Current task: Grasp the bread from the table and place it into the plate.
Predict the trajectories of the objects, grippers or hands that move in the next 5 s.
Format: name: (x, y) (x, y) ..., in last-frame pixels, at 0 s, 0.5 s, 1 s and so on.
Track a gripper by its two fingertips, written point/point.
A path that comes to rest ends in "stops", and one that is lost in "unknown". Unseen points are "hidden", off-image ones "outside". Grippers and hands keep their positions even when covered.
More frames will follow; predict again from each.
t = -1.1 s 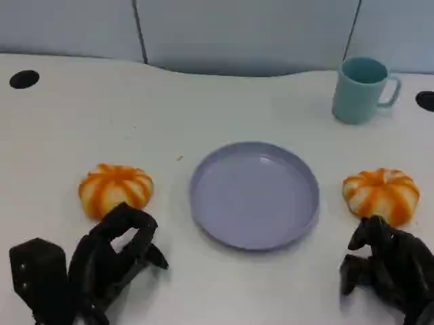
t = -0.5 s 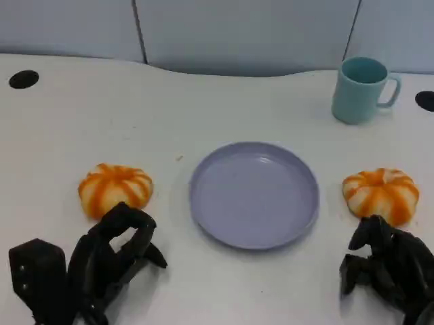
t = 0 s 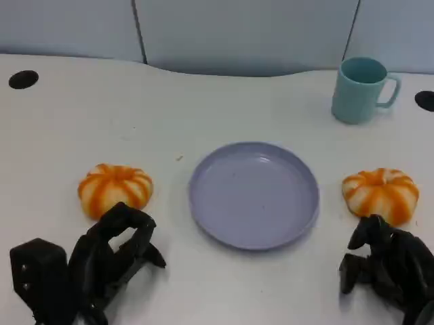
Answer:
orange striped bread roll: (115, 192) (115, 192) (115, 192) (115, 192) (116, 192) (118, 192) (123, 194) (128, 192) (139, 178) (150, 165) (188, 153)
left gripper: (148, 226)/(154, 224) (139, 218)/(145, 190) (124, 217)/(130, 148) (114, 222)/(130, 144) (109, 222)/(130, 156) (113, 223)/(128, 172) (117, 221)/(132, 174) (119, 219)/(134, 175) (128, 209)/(142, 162) (137, 199)/(151, 150) (174, 187)/(191, 138)
right gripper: (344, 292)/(350, 247) (342, 291)/(348, 246) (339, 290)/(345, 245) (338, 290)/(344, 245) (338, 291)/(344, 246) (341, 295)/(347, 250) (343, 301)/(349, 255) (347, 303)/(353, 259) (346, 297)/(353, 253) (346, 291)/(353, 247) (345, 290)/(352, 246)

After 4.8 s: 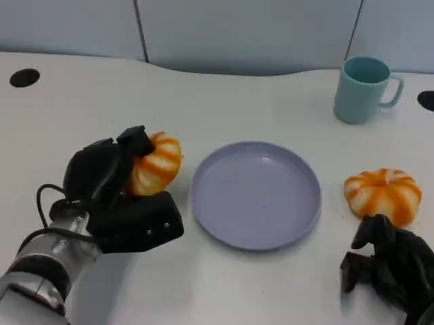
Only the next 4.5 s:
orange striped bread roll: (150, 165) (245, 137) (239, 145) (237, 168) (242, 178) (253, 176) stops
left gripper: (137, 199)/(151, 150) (229, 169)/(251, 121) (223, 176)/(246, 131) (219, 193)/(243, 154) (220, 202)/(248, 167) (223, 201)/(254, 154) (225, 189)/(245, 129) (208, 170)/(206, 122) (166, 187)/(169, 166) (145, 219)/(155, 214)

